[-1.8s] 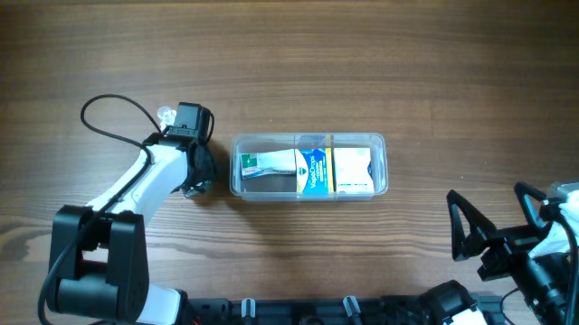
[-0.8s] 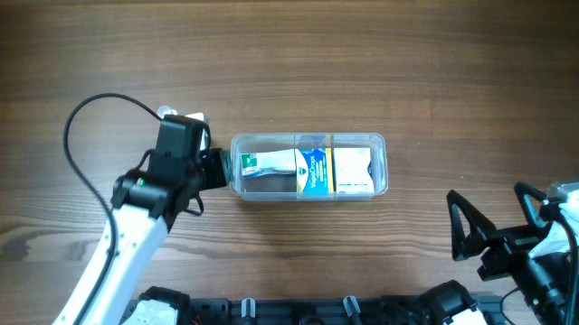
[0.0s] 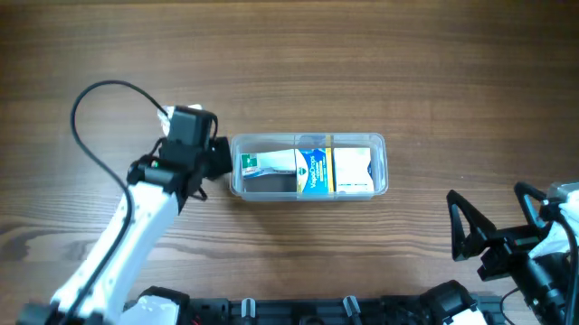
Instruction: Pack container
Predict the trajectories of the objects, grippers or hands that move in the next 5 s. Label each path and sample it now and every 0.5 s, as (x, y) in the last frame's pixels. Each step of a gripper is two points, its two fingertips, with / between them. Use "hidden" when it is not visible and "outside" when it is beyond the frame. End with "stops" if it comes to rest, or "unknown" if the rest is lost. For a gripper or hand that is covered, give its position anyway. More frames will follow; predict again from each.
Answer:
clear plastic container: (308, 167) (308, 167) (310, 167) (310, 167) (312, 167) (317, 168) (324, 169) (333, 169) stops
robot's left gripper: (185, 156)/(222, 151) (195, 157)/(224, 155) (198, 162)/(224, 150) (197, 172)/(223, 159) (198, 164)/(225, 148) (200, 162)/(227, 148) (211, 163)/(239, 166) (212, 161)/(246, 174) (208, 148)/(245, 167) (205, 148)/(239, 167) (215, 156)/(241, 170)

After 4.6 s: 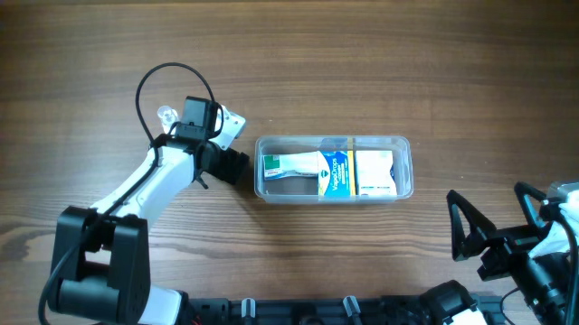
small dark green box: hidden hidden (263, 151) hidden hidden (369, 158) stops
robot's left gripper: (208, 148)/(242, 166) (217, 157)/(237, 167) (228, 138)/(253, 144) (329, 158)/(351, 166) (329, 153)/(353, 161) (325, 143)/(366, 156) (335, 147)/(353, 153) (170, 104)/(206, 96) (155, 106)/(189, 97) (155, 116)/(182, 111) (162, 117)/(175, 115)

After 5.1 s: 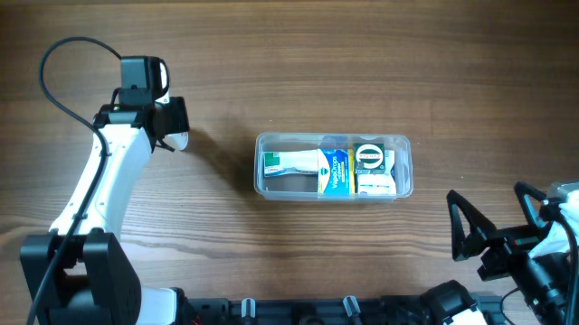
small white spray bottle: (174, 128) (202, 130) (277, 142) hidden hidden hidden (312, 174) stops
robot's left gripper: (164, 116)/(174, 115) (183, 111)/(195, 112) (277, 142)/(287, 148) (300, 164)/(309, 170) (301, 154)/(323, 169) (223, 117)/(268, 128) (108, 198)/(172, 190) (132, 191)/(193, 192) (121, 170)/(184, 179) (170, 180)/(219, 196) (181, 187)/(227, 204)

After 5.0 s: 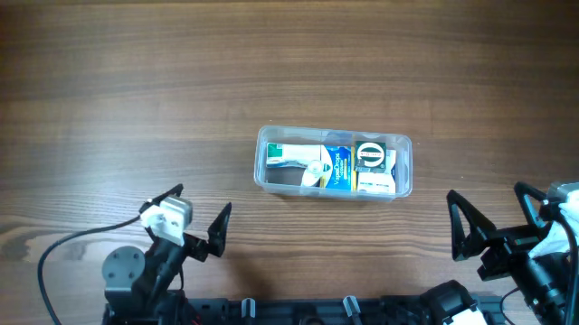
robot's left gripper: (181, 187)/(227, 204) (192, 192)/(234, 209) stops
robot's right gripper: (452, 193)/(514, 184) (452, 193)/(514, 184) (452, 193)/(514, 184) (452, 193)/(514, 184) (439, 176)/(498, 176) (409, 190)/(456, 188) (401, 189)/(446, 188) stops

